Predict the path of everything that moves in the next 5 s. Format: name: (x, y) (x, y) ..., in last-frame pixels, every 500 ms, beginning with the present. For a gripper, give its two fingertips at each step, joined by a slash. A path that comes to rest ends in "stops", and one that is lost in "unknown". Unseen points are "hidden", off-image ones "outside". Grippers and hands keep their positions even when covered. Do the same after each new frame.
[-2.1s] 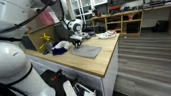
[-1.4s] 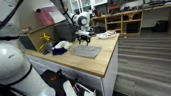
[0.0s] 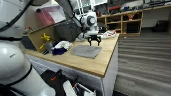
gripper: (99, 46)/(91, 45) (102, 45)/(95, 45) (104, 45)/(97, 45) (104, 46)/(97, 46) (102, 47)/(98, 47) (100, 47)/(100, 47) (99, 46)/(99, 46) (98, 46)/(98, 46) (93, 45)/(93, 45) (87, 47)/(87, 47) (84, 51)/(84, 51)

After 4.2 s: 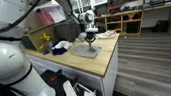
grey towel: (86, 51) (86, 51) (86, 51) (86, 51) (86, 52) (86, 52) (85, 52) (85, 53) (84, 55) stops
gripper: (91, 46)/(90, 46) (85, 48)/(85, 49) (84, 53)/(83, 53) (80, 56)/(80, 56) (80, 58)/(79, 58) (79, 59)/(79, 59) (77, 61)/(76, 61) (76, 61)/(76, 62) (79, 58)/(76, 60) (81, 51)/(75, 54) (86, 48)/(78, 50)

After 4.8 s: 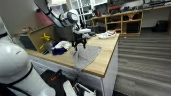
grey towel: (84, 55) (84, 55) (84, 55) (84, 55) (84, 55) (84, 55) (85, 55) (86, 54) (87, 53) (87, 52) (86, 51)
gripper: (84, 48)/(77, 51) (86, 48)/(78, 49) (82, 47)/(75, 46) (81, 47)/(77, 45) (82, 46)/(81, 45) (82, 47)/(82, 47) (83, 47)/(83, 47) (86, 47)/(86, 47) (88, 46)/(88, 46) (85, 45)/(85, 45) (83, 44)/(83, 44)

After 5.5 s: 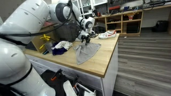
gripper: (86, 45)/(82, 43) (86, 44)/(81, 41) (83, 45)/(79, 42) (80, 45)/(77, 44) (77, 46)/(77, 46) (76, 46)/(76, 46) (78, 47)/(76, 46) (81, 47)/(77, 46) (78, 47)/(78, 47) (76, 46)/(75, 46) (68, 46)/(68, 46)

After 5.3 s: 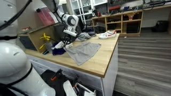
gripper: (65, 47)/(64, 47) (65, 48)/(60, 46) (70, 49)/(63, 47) (73, 56)/(70, 55) (75, 58)/(75, 58) (76, 58)/(75, 58) (71, 62)/(71, 62) (71, 62)/(69, 62) (78, 53)/(71, 53) (82, 47)/(76, 47) (85, 44)/(79, 43)

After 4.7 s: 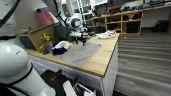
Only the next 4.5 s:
gripper: (84, 46)/(78, 44) (85, 43)/(81, 42) (84, 43)/(83, 42) (83, 44)/(83, 44) (84, 44)/(84, 44) (82, 44)/(82, 44) (81, 44)/(80, 43) (87, 42)/(83, 40) (91, 44)/(87, 42) (89, 44)/(84, 42)

